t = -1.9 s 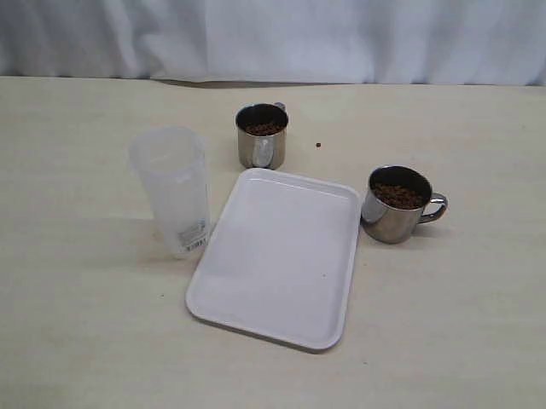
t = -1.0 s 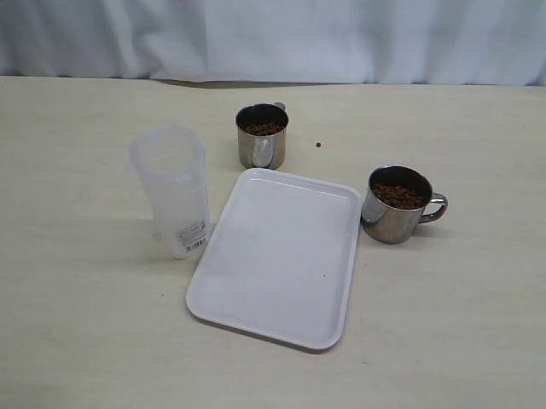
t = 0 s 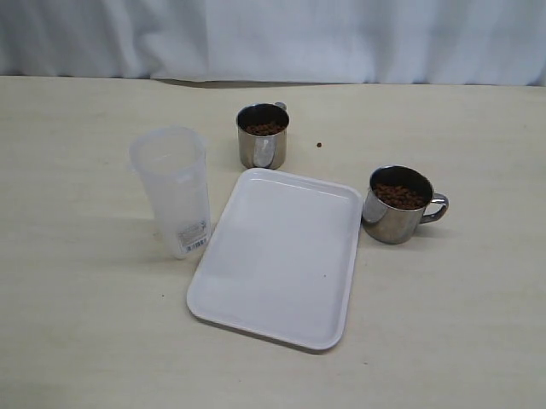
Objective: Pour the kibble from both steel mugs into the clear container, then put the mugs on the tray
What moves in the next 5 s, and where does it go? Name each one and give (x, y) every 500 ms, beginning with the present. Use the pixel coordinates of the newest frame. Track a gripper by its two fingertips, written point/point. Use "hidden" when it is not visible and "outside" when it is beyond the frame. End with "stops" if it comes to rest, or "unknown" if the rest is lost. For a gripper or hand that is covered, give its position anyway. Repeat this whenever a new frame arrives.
steel mug: (398, 204) (398, 204) (398, 204) (397, 203) (396, 202) (396, 201) (395, 199) (402, 187) (393, 138) (333, 75) (256, 69)
robot's right gripper: outside (466, 246)/(471, 246) (399, 229)/(440, 216) (385, 227)/(422, 214) (375, 219)/(410, 199) (367, 206)/(401, 186) (363, 202)/(395, 182) (372, 191)/(403, 173) (378, 135)/(416, 114) (291, 88)/(338, 55) (220, 85)/(258, 39)

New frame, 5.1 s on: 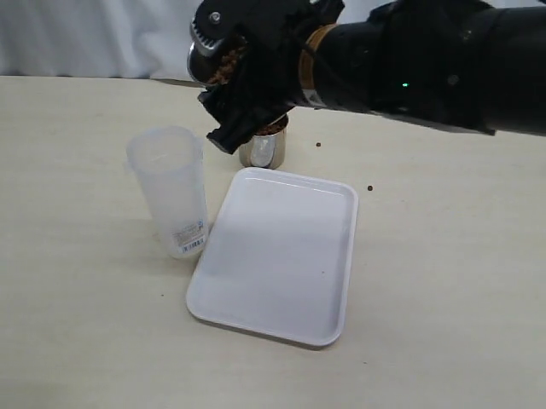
steel mug: (241, 71) (216, 83) (206, 82) (202, 90) (200, 95) (200, 93) (196, 85) (192, 82) (187, 81) (182, 70) (184, 69)
robot's right gripper: (209, 87)/(245, 39) (180, 101)/(203, 48) (180, 106)/(195, 50) (177, 106)/(184, 47) (182, 116)/(177, 58) (186, 115)/(175, 58) (181, 101)/(168, 42) (182, 101)/(165, 43) (176, 102)/(154, 44) (171, 88)/(148, 29) (177, 85)/(150, 28)

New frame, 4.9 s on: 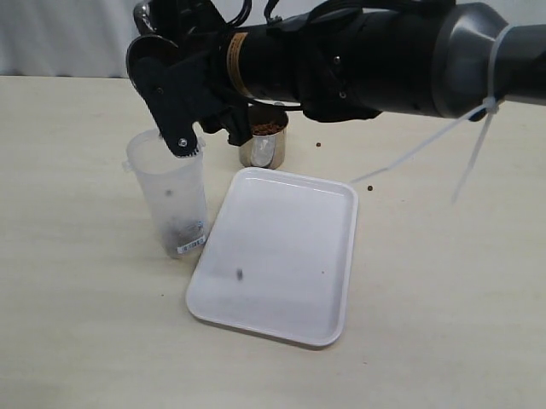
steel mug: (184, 69) (183, 67) (183, 67) (183, 66) (181, 63) (178, 61) (174, 62) (176, 68) stops
robot's right gripper: (177, 85)/(151, 28) (177, 85)/(150, 28) (178, 84)/(149, 29) (174, 79)/(145, 23) (174, 78)/(145, 23) (176, 76)/(144, 23) (174, 79)/(140, 26) (179, 92)/(145, 42) (182, 87)/(144, 41) (181, 87)/(142, 41) (180, 86)/(139, 42)

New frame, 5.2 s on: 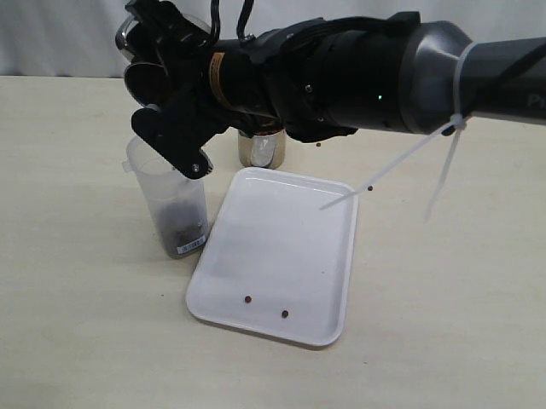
steel mug: (172, 69) (172, 69) (172, 68) (163, 68) (173, 71) (163, 76) (153, 77) (154, 81) (167, 88) (163, 93) (156, 89)
robot's right gripper: (180, 86)/(139, 42) (180, 86)/(139, 43) (181, 85)/(138, 44) (174, 86)/(129, 45) (182, 90)/(138, 50) (176, 93)/(129, 53) (171, 91)/(120, 56) (169, 90)/(114, 58) (188, 105)/(135, 79) (181, 109)/(127, 82) (175, 107)/(116, 86)

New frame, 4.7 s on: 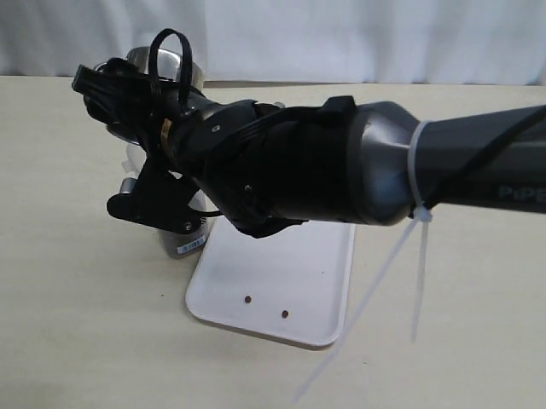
steel mug: (157, 95) (156, 85) (154, 79) (154, 95) (156, 87) (160, 81) (168, 57) (220, 72) (299, 123) (377, 174) (390, 186)
robot's right gripper: (173, 111)/(117, 87) (181, 103)/(122, 81) (173, 91)/(114, 63) (178, 114)/(117, 96) (171, 110)/(110, 88) (184, 98)/(124, 75) (160, 59)/outside (225, 58)/(254, 8) (375, 150)/(407, 131) (367, 189)/(394, 174) (361, 192)/(391, 174)

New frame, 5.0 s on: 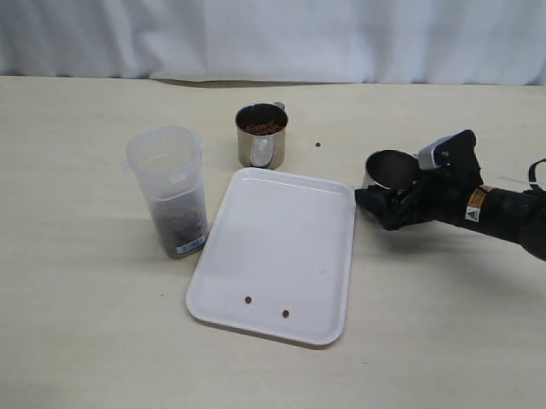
robot's left gripper: outside outside outside outside outside outside outside outside outside outside (100, 115)/(100, 115)
robot's right gripper: (361, 192)/(391, 174) (386, 175)/(423, 160) (440, 159)/(449, 156) outside outside stops

